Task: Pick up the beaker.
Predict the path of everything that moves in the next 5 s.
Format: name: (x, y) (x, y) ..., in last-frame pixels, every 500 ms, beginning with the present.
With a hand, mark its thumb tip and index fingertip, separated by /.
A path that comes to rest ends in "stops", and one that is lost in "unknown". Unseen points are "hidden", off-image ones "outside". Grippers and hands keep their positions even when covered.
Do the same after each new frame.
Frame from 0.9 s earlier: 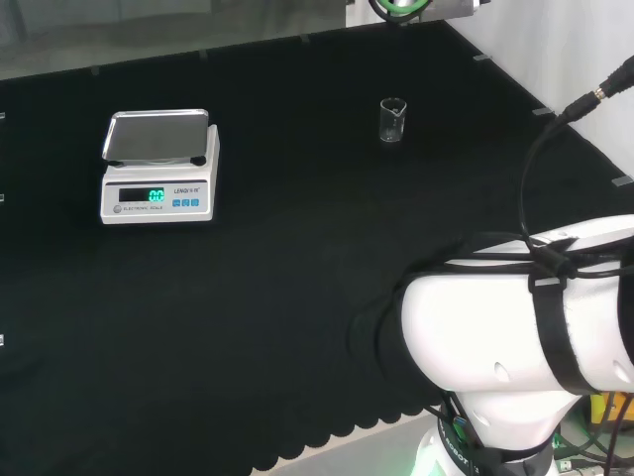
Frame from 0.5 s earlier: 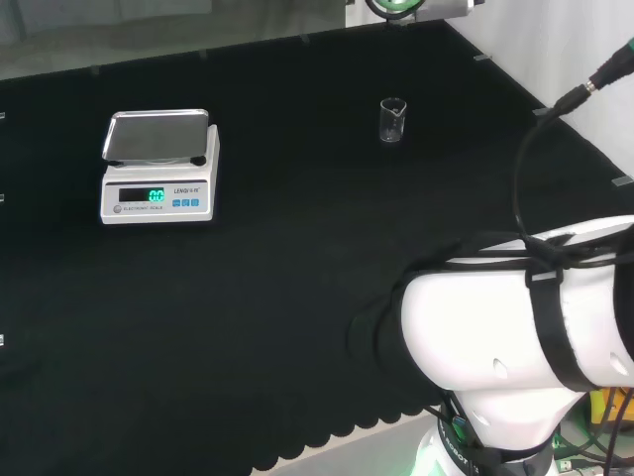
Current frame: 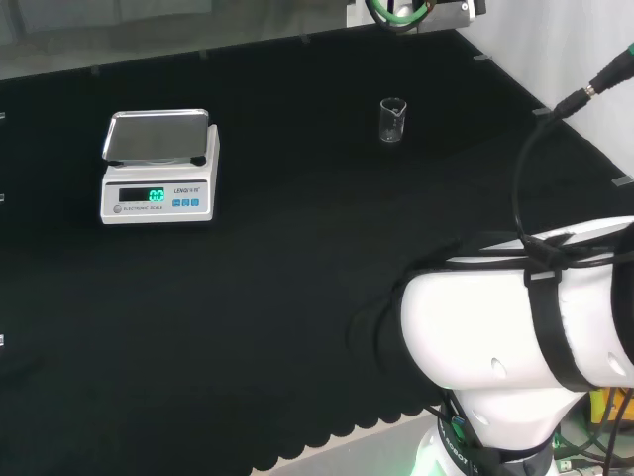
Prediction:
five-fingered robot hand: outside outside outside outside (371, 67)/(397, 35) (371, 80)/(396, 50) (371, 93)/(396, 66) (371, 102)/(396, 78) (373, 108)/(398, 84) (376, 119)/(398, 92) (377, 133)/(394, 100)

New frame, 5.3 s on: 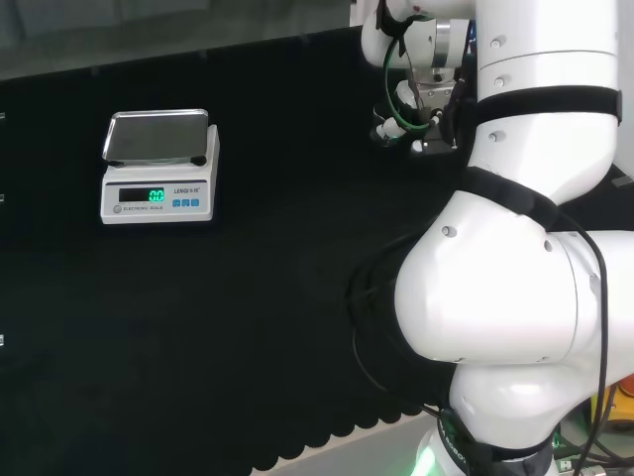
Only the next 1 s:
small clear glass beaker: (386, 124) (390, 90) (395, 41)
five-fingered robot hand: (374, 136)/(390, 102) (381, 106)/(400, 65) (388, 59)/(406, 17)

